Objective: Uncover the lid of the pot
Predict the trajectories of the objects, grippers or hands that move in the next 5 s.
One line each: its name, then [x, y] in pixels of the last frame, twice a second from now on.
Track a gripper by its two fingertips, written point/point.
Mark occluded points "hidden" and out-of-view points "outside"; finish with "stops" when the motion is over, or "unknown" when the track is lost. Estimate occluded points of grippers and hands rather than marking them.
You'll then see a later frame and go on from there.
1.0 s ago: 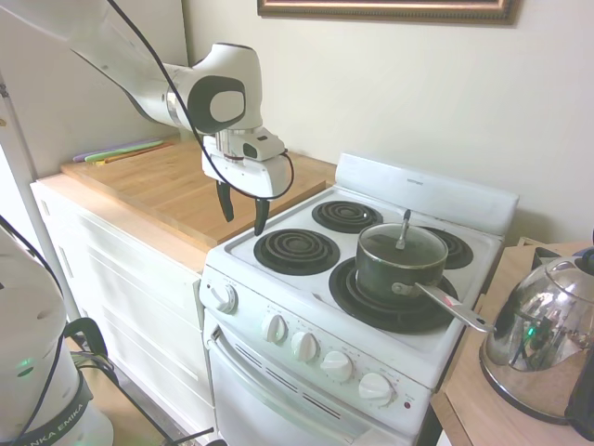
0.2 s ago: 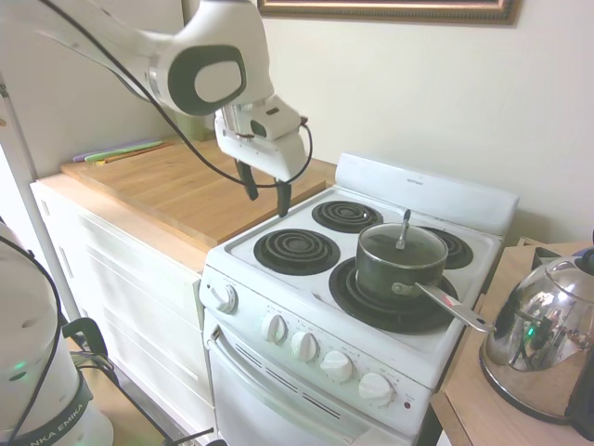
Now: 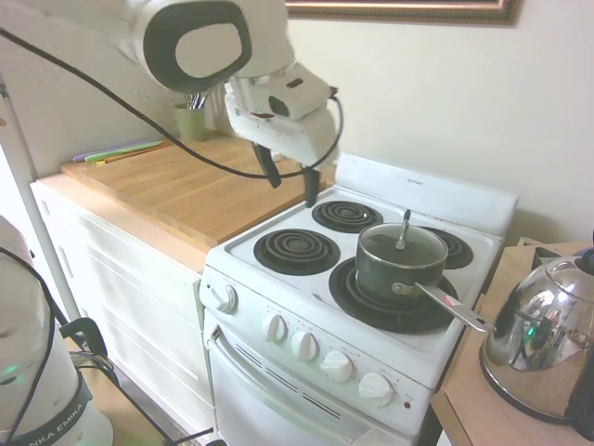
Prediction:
glass pot lid with metal handle: [403, 243] [403, 243] [403, 243] [403, 243] [403, 243] [388, 232] [345, 200] [302, 169] [270, 161] [266, 182] [269, 190]
robot gripper: [277, 187]/[309, 207] [353, 211]/[401, 230] [374, 210]/[422, 223] [388, 222]/[420, 231] [402, 227]/[416, 232] [389, 218]/[395, 220] [347, 187]/[353, 189] [304, 156]/[310, 157] [273, 150]/[278, 151] [268, 174]/[272, 174] [270, 183]/[276, 183]

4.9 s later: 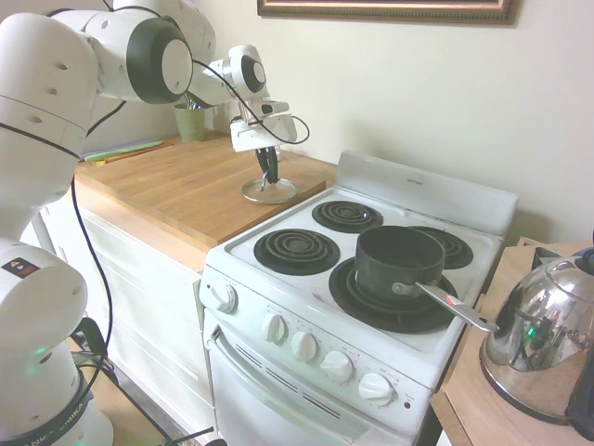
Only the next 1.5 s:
robot gripper: [270, 183]/[276, 183] [270, 182]/[277, 182] [265, 180]/[277, 180] [257, 177]/[276, 176]

